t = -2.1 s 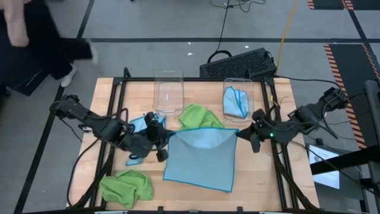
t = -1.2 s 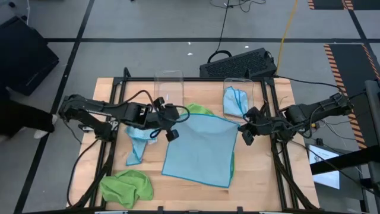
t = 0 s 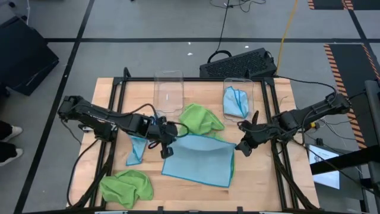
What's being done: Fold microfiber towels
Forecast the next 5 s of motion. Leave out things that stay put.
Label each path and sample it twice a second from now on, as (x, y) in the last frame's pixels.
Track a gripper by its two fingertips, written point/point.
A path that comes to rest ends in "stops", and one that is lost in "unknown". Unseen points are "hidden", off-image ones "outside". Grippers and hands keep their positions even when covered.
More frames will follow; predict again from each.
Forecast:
robot's left gripper: (176, 140)/(176, 140) (173, 150)/(174, 150) (170, 158)/(170, 158) (167, 161)/(167, 161) (168, 159)/(168, 159) (167, 160)/(167, 160) (166, 163)/(166, 163) (167, 163)/(167, 164) (168, 168)/(168, 168) stops
robot's right gripper: (235, 149)/(235, 149) (234, 161)/(234, 161) (233, 172)/(233, 172) (231, 177)/(231, 177) (231, 181)/(231, 181) (234, 184)/(234, 184) (235, 186)/(235, 186) stops

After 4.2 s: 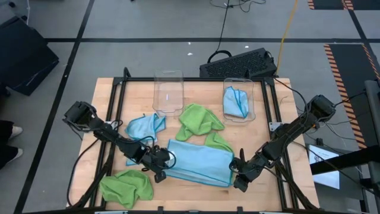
robot's left gripper: (167, 168)/(168, 168) (166, 168)/(167, 169) (165, 170)/(166, 174) (165, 171)/(167, 175) (167, 165)/(170, 168) (171, 155)/(173, 159) (166, 134)/(171, 142) (168, 135)/(169, 145) (169, 138)/(169, 145) (169, 138)/(169, 146) (171, 142)/(171, 145)
robot's right gripper: (235, 188)/(235, 188) (235, 188)/(236, 187) (235, 187)/(236, 186) (235, 187)/(236, 186) (234, 186)/(235, 185) (230, 164)/(231, 163) (233, 149)/(233, 148) (233, 150)/(234, 149) (232, 150)/(233, 150) (225, 143)/(226, 142) (223, 142)/(224, 142)

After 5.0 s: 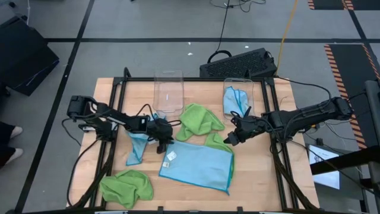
robot's left gripper: (171, 142)/(171, 145) (172, 143)/(172, 144) (178, 141)/(178, 141) (184, 138)/(184, 138) (184, 139)/(184, 140) (186, 139)/(186, 139) (186, 140)/(186, 140) (185, 142)/(186, 142) (186, 142)/(186, 142) (184, 143)/(184, 146) (171, 146)/(172, 157)
robot's right gripper: (223, 142)/(224, 142) (218, 138)/(218, 137) (198, 137)/(198, 134) (188, 140)/(187, 134) (187, 141)/(186, 136) (186, 139)/(186, 138) (186, 139)/(186, 138) (186, 149)/(185, 143) (185, 144)/(185, 144) stops

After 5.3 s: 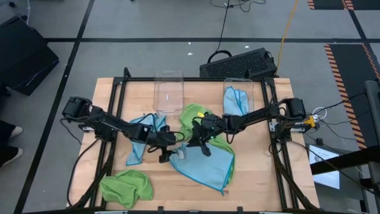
blue microfiber towel: (202, 164) (202, 164) (202, 164) (204, 163) (206, 162) (206, 161) (205, 156) (196, 148) (185, 149) (189, 162) (191, 160)
robot's left gripper: (176, 143)/(176, 153) (173, 146)/(172, 155) (176, 148)/(176, 154) (179, 147)/(179, 153) (182, 146)/(182, 152) (180, 151)/(180, 152) (178, 150)/(178, 150) (169, 137)/(169, 137) (160, 148)/(160, 148) (163, 155)/(163, 155) (164, 160)/(164, 160)
robot's right gripper: (186, 146)/(186, 146) (188, 146)/(188, 146) (188, 145)/(188, 145) (187, 141)/(187, 141) (189, 138)/(189, 138) (189, 138)/(189, 138) (194, 129)/(194, 129) (200, 123)/(200, 123) (203, 140)/(203, 140) (198, 148)/(198, 148) (198, 150)/(198, 150)

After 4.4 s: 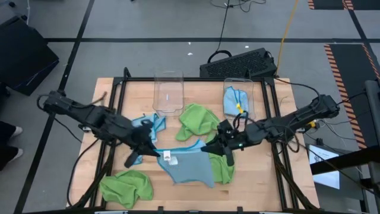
blue microfiber towel: (188, 163) (190, 161) (192, 159) (194, 156) (194, 154) (195, 157) (195, 160) stops
robot's left gripper: (160, 156)/(160, 156) (166, 155)/(166, 155) (158, 171)/(158, 171) (170, 140)/(170, 140) (176, 134)/(176, 134) (171, 155)/(171, 155) (177, 164)/(177, 165) (177, 167)/(177, 167) (179, 146)/(179, 146) (173, 141)/(173, 142) (173, 152)/(173, 152)
robot's right gripper: (201, 148)/(201, 148) (198, 145)/(198, 145) (198, 158)/(198, 158) (201, 135)/(201, 135) (205, 132)/(205, 132) (206, 151)/(206, 151) (213, 159)/(213, 159) (214, 161)/(214, 161) (209, 148)/(209, 148) (206, 142)/(206, 142) (208, 148)/(208, 148)

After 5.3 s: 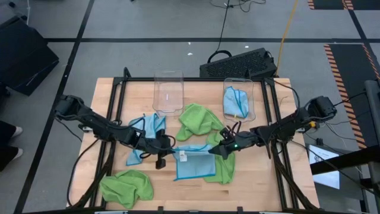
robot's left gripper: (173, 153)/(173, 153) (174, 160)/(174, 160) (173, 160)/(173, 160) (176, 162)/(176, 162) (178, 158)/(178, 158) (178, 157)/(178, 157) (178, 154)/(178, 154) (177, 152)/(177, 153) (180, 144)/(180, 144) (183, 133)/(183, 133) (181, 128)/(181, 128)
robot's right gripper: (209, 153)/(209, 153) (211, 157)/(211, 157) (215, 166)/(215, 165) (211, 165)/(211, 163) (198, 178)/(199, 171) (193, 183)/(195, 174) (193, 177)/(196, 170) (195, 169)/(196, 168) (186, 156)/(189, 151) (186, 161)/(191, 150) (188, 165)/(188, 155)

